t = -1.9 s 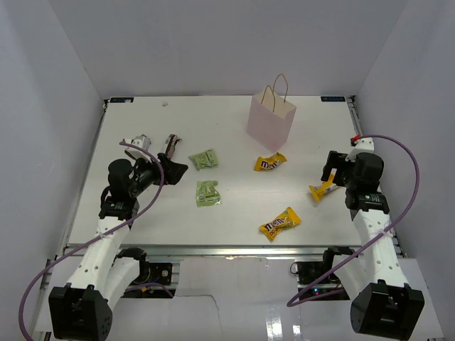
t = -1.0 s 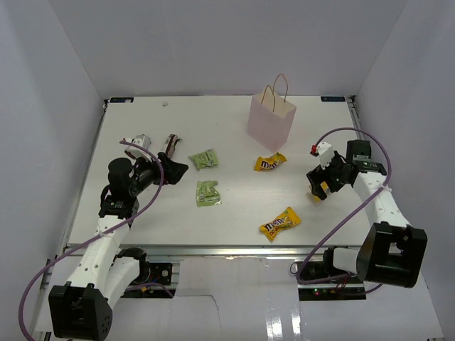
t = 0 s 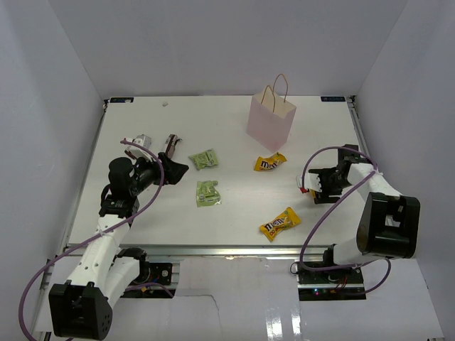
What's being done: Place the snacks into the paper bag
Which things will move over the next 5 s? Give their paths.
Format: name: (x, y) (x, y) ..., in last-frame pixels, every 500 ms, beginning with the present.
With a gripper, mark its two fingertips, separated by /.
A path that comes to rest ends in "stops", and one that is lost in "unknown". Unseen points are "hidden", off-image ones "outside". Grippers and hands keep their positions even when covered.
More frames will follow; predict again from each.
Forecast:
yellow candy packet: (325, 188) (329, 192) (320, 152) (300, 108) (290, 87) (281, 88) (282, 90) hidden hidden hidden hidden
robot's left gripper: (171, 165)/(187, 166) (171, 165)/(187, 166) (171, 165)/(188, 166) (171, 166)/(188, 167) (173, 167)/(189, 167) (173, 167)/(190, 168) (174, 168)/(190, 169) (175, 169)/(191, 170) (179, 177)/(196, 174) (194, 187)/(214, 184) (199, 184)/(217, 184)
robot's right gripper: (323, 200)/(319, 182) (322, 199)/(320, 190) (311, 155)/(313, 152) (296, 90)/(298, 89) (287, 74)/(289, 74) (278, 79)/(279, 79) (279, 80)/(281, 80) (280, 85)/(285, 83) (284, 109)/(299, 100) (286, 185)/(299, 170) (291, 185)/(304, 168)

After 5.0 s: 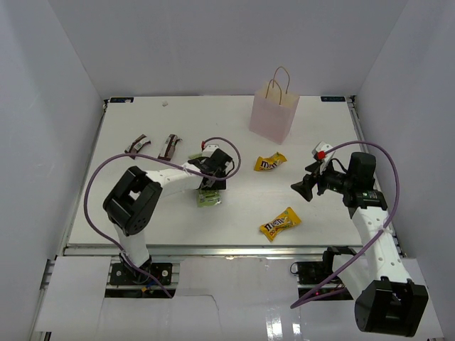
yellow candy packet: (280, 224) (280, 224) (280, 224) (280, 224) (280, 224) (280, 224) (280, 224) (280, 224) (280, 224) (279, 223) (276, 208)
green snack packet: (208, 193) (206, 196) (234, 160) (283, 97) (297, 74) (291, 77) hidden hidden hidden hidden hidden
robot's left gripper: (199, 184)/(217, 184) (202, 186)/(208, 187) (229, 167)/(234, 169) (281, 90)/(286, 92) (292, 64)/(297, 65) (276, 64)/(281, 65) (274, 67)/(288, 70) (271, 68)/(288, 75) (217, 131)/(235, 146) (191, 172)/(210, 184) (189, 171)/(209, 183)
robot's right gripper: (291, 185)/(304, 168) (293, 184)/(307, 167) (294, 183)/(308, 166) (296, 182)/(311, 165) (295, 183)/(309, 165) (294, 183)/(308, 165) (294, 183)/(308, 165) (292, 187)/(304, 168) (284, 233)/(272, 210) (279, 232)/(270, 216) (273, 225)/(272, 221)

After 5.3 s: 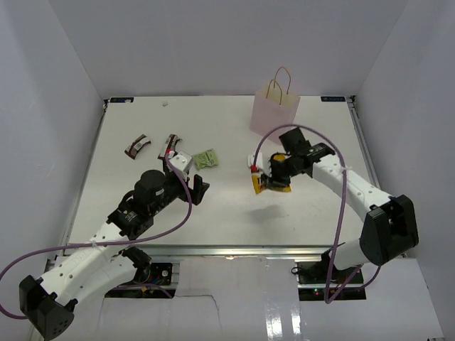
yellow candy packet: (271, 182) (290, 96) (296, 75) (295, 68) hidden hidden hidden hidden hidden hidden hidden
yellow candy packet: (270, 162) (270, 162) (270, 162) (270, 162) (270, 162) (270, 162) (270, 162) (270, 162) (269, 159) (267, 148) (281, 97)
robot's right gripper: (266, 186)/(266, 183) (288, 89)/(290, 88) (296, 68)/(298, 68) (291, 66)/(294, 66) (281, 82)/(291, 82) (270, 120)/(281, 100) (261, 174)/(253, 155) (264, 176)/(258, 159) (263, 171)/(261, 164) (257, 150)/(258, 146) (281, 86)/(284, 84)

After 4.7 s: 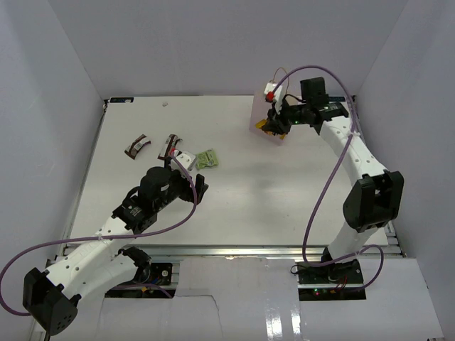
yellow candy packet: (272, 129) (286, 83) (287, 73) hidden hidden hidden hidden hidden hidden hidden hidden
green snack packet: (204, 159) (204, 159) (204, 159) (204, 159) (204, 159) (204, 159) hidden hidden (230, 181) (241, 201) (242, 206)
robot's left gripper: (188, 173)/(208, 185) (188, 173)/(208, 185) (189, 175)/(208, 187) (188, 175)/(207, 186) (186, 168)/(206, 171) (194, 161)/(209, 175) (199, 151)/(211, 162) (208, 163)/(210, 165) (237, 179)/(238, 180) (249, 204)/(249, 205) (250, 206)/(250, 207)
robot's right gripper: (262, 128)/(264, 125) (283, 72)/(286, 69) (280, 67)/(283, 66) (276, 81)/(288, 78) (291, 136)/(306, 121) (277, 204)/(281, 181) (278, 203)/(283, 180) (278, 203)/(283, 179) (273, 218)/(270, 192) (262, 213)/(254, 187) (253, 211)/(250, 201)

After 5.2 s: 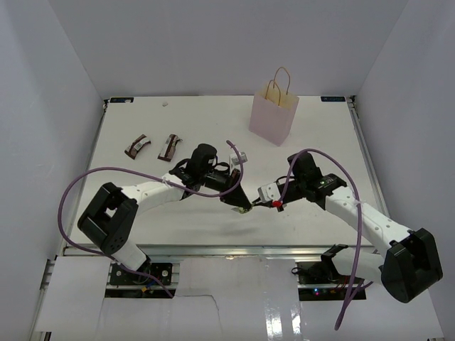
green snack packet: (242, 206) (252, 191) (287, 111) (289, 75) (282, 79) hidden hidden hidden hidden hidden hidden
brown snack bar: (169, 147) (169, 147) (169, 147) (169, 147) (169, 147) (169, 147) (169, 147) (172, 148) (193, 154) (214, 160) (245, 189)
robot's left gripper: (251, 205)/(251, 206) (247, 181)/(252, 192) (207, 178)/(221, 196) (201, 174)/(217, 192) (201, 173)/(217, 192) (197, 171)/(215, 188) (170, 146)/(191, 146) (161, 141)/(178, 144) (169, 144)/(177, 145) (205, 149)/(209, 149) (250, 184)/(252, 186)
robot's right gripper: (252, 204)/(251, 204) (259, 198)/(259, 197) (292, 111)/(292, 111) (290, 76)/(291, 76) (283, 85)/(284, 85) (284, 93)/(291, 87) (272, 164)/(284, 145) (275, 200)/(281, 177) (275, 200)/(281, 177) (272, 199)/(277, 177) (259, 177)/(270, 167)

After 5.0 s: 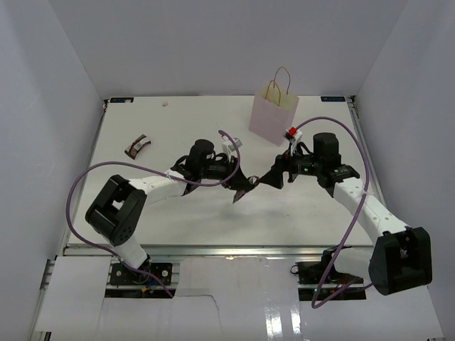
brown snack bar: (245, 189) (246, 186) (249, 186) (261, 161) (290, 98) (291, 85) (281, 102) stops
robot's left gripper: (250, 185)/(252, 186) (253, 179)/(256, 181) (255, 178)/(259, 181) (252, 172)/(262, 183) (213, 172)/(228, 191) (200, 171)/(217, 189) (198, 172)/(216, 189) (163, 163)/(183, 161) (139, 140)/(159, 136) (127, 140)/(146, 147) (138, 143)/(143, 145)
robot's right gripper: (260, 179)/(270, 168) (253, 174)/(265, 174) (254, 172)/(255, 172) (262, 165)/(262, 165) (297, 93)/(298, 91) (296, 73)/(297, 72) (280, 89)/(286, 83) (292, 116)/(305, 106) (275, 182)/(281, 168) stops

